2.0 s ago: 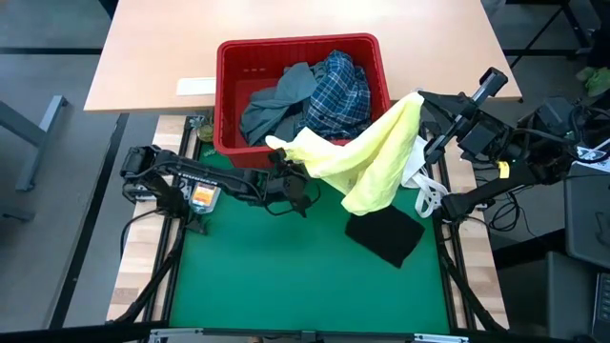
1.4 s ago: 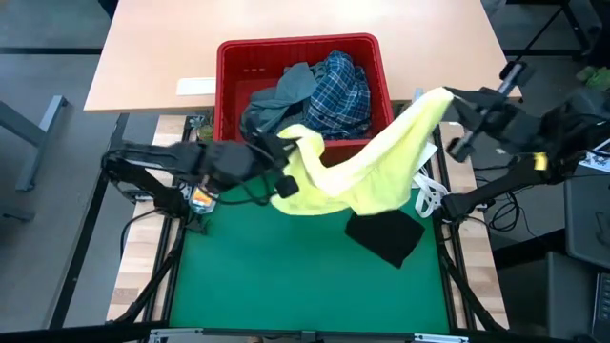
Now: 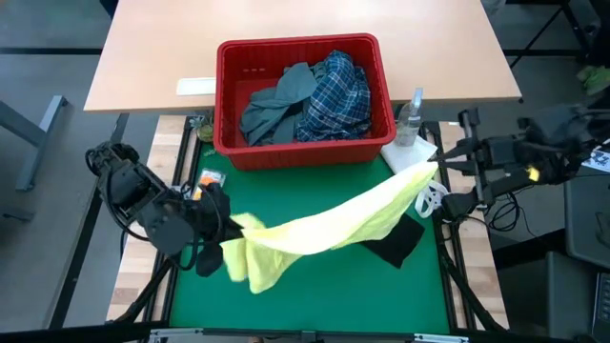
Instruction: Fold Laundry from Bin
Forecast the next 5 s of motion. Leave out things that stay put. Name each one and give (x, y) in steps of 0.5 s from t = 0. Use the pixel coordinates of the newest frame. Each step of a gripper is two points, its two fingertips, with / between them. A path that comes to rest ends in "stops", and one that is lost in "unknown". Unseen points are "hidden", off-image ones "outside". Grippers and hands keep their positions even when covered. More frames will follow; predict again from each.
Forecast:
yellow t-shirt: (324, 227) (325, 219) (326, 211) (322, 212) (318, 216) (314, 219) (309, 221) (309, 221) (311, 220) (322, 196) (335, 181)
left gripper: (243, 227)/(243, 232) (244, 223)/(245, 227) (245, 219)/(247, 223) (247, 215)/(250, 219) (248, 212)/(252, 216) (242, 205)/(260, 210) (252, 206)/(268, 211) (254, 213)/(269, 217) (261, 213)/(265, 216) (246, 164)/(249, 167) (239, 145)/(242, 148)
right gripper: (435, 159)/(436, 164) (422, 156)/(423, 161) (410, 153)/(411, 158) (403, 166)/(404, 171) (396, 183)/(397, 187) (397, 195)/(398, 199) (397, 197)/(398, 201) (397, 197)/(398, 201) (396, 195)/(397, 199) (403, 158)/(404, 162) (426, 138)/(427, 142)

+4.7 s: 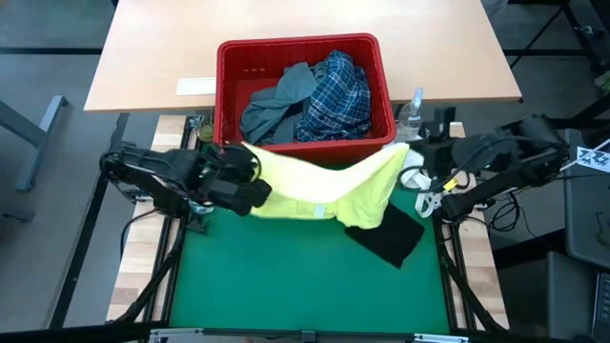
yellow t-shirt: (327, 186) (340, 178) (353, 170) (359, 165) (356, 162) (353, 160) (369, 177) (376, 195) (382, 195) stops
left gripper: (240, 145)/(243, 148) (238, 145)/(241, 148) (236, 146)/(239, 149) (235, 146)/(237, 150) (235, 146)/(237, 150) (235, 147)/(237, 150) (250, 198)/(252, 202) (280, 243)/(283, 247) (304, 248)/(308, 263) (319, 228)/(322, 250) (328, 200)/(330, 220)
right gripper: (406, 143)/(407, 147) (439, 134)/(440, 138) (472, 125)/(473, 130) (489, 120)/(490, 125) (484, 121)/(485, 125) (478, 121)/(479, 126) (470, 116)/(471, 120) (464, 111)/(465, 115) stops

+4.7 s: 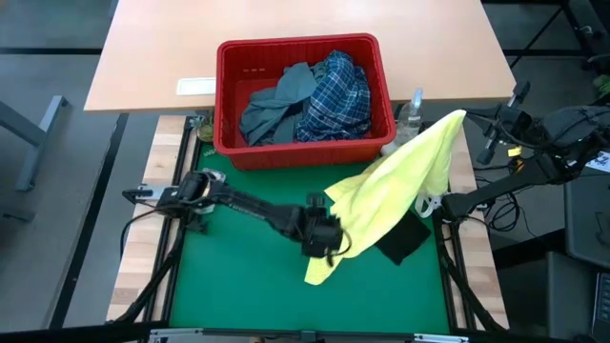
yellow t-shirt: (387, 192) (386, 193) (387, 194) (385, 192) (373, 187) (345, 196) (312, 214) (291, 226) stops
left gripper: (326, 217)/(328, 239) (330, 189)/(331, 208) (334, 190)/(335, 195) (332, 188)/(333, 192) (307, 190)/(307, 194) (266, 212)/(267, 216) (229, 242)/(230, 246) (207, 259)/(209, 263) (200, 264)/(202, 268) stops
right gripper: (464, 109)/(465, 113) (463, 111)/(464, 115) (461, 113)/(462, 118) (464, 109)/(465, 114) (454, 104)/(455, 108) (408, 110)/(409, 115) (345, 126)/(346, 131) (292, 145)/(297, 150) (299, 150)/(314, 161) (322, 160)/(335, 173) (333, 186)/(344, 200)

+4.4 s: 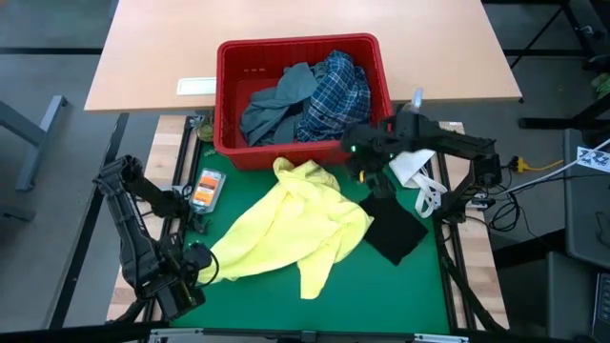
yellow t-shirt: (289, 228) (289, 228) (289, 228) (289, 228) (289, 228) (307, 231) (316, 235) (319, 234) (324, 228) (331, 188) (332, 147)
left gripper: (200, 264)/(202, 268) (201, 263)/(203, 267) (202, 263)/(204, 266) (203, 262)/(205, 266) (204, 261)/(206, 265) (205, 261)/(207, 265) (196, 269)/(198, 273) (199, 268)/(201, 272) (206, 255)/(207, 258) (203, 182)/(203, 185) (184, 123)/(185, 127)
right gripper: (320, 155)/(333, 168) (330, 181)/(342, 195) (341, 206)/(352, 222) (349, 227)/(359, 243) (350, 230)/(355, 238) (371, 223)/(373, 227) (396, 212)/(398, 216) (412, 194)/(414, 199) (428, 169)/(429, 174) (447, 119)/(448, 123) (459, 90)/(461, 94)

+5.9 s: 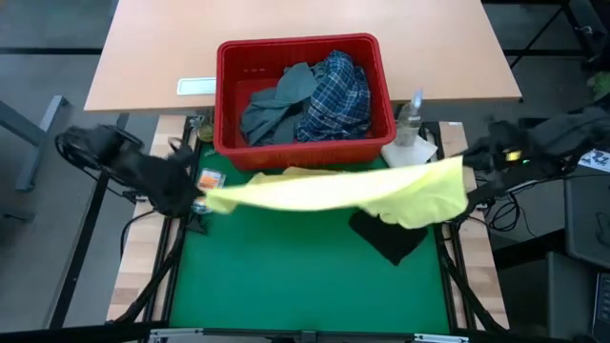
yellow t-shirt: (351, 191) (340, 216) (336, 215) (338, 217) (342, 220) (345, 222) (346, 223) (345, 231) (344, 239) (343, 248) (353, 285)
left gripper: (203, 192)/(204, 196) (212, 238)/(213, 242) (203, 241)/(204, 245) (207, 239)/(208, 243) (215, 235)/(216, 239) (222, 232)/(223, 236) (226, 237)/(227, 241) (213, 235)/(214, 239) (199, 233)/(200, 237) (186, 231)/(187, 235) (157, 255)/(158, 260)
right gripper: (460, 155)/(461, 160) (442, 197)/(444, 201) (437, 202)/(439, 206) (437, 201)/(439, 204) (437, 198)/(439, 201) (437, 195)/(439, 199) (437, 194)/(438, 198) (443, 196)/(445, 200) (449, 198)/(452, 202) (456, 200)/(458, 204) (501, 244)/(505, 247)

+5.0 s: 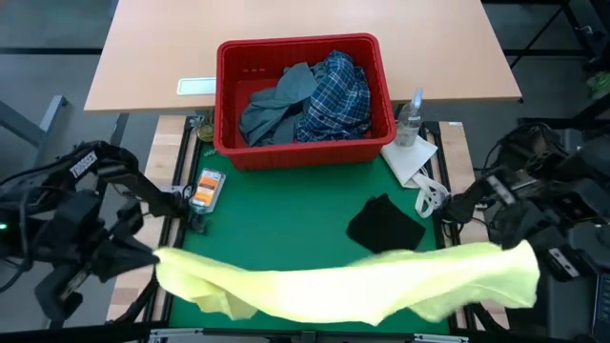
yellow t-shirt: (353, 285) (330, 227) (345, 195) (333, 259) (328, 314) (330, 306) (327, 276) (327, 299) (330, 308) (334, 312) (324, 319)
left gripper: (157, 255)/(158, 260) (182, 191)/(182, 194) (208, 192)/(208, 196) (192, 247)/(192, 252) (173, 299)/(173, 304) (175, 299)/(175, 304) (180, 284)/(180, 288) (169, 291)/(169, 295) (166, 293)/(166, 297) (165, 294)/(165, 298) (173, 317)/(173, 322)
right gripper: (501, 244)/(505, 247) (457, 151)/(458, 155) (451, 155)/(452, 160) (446, 225)/(447, 229) (459, 290)/(461, 294) (465, 285)/(474, 292) (457, 253)/(477, 264) (463, 301)/(470, 306) (477, 318)/(480, 321) (493, 324)/(496, 328) (492, 339)/(496, 341)

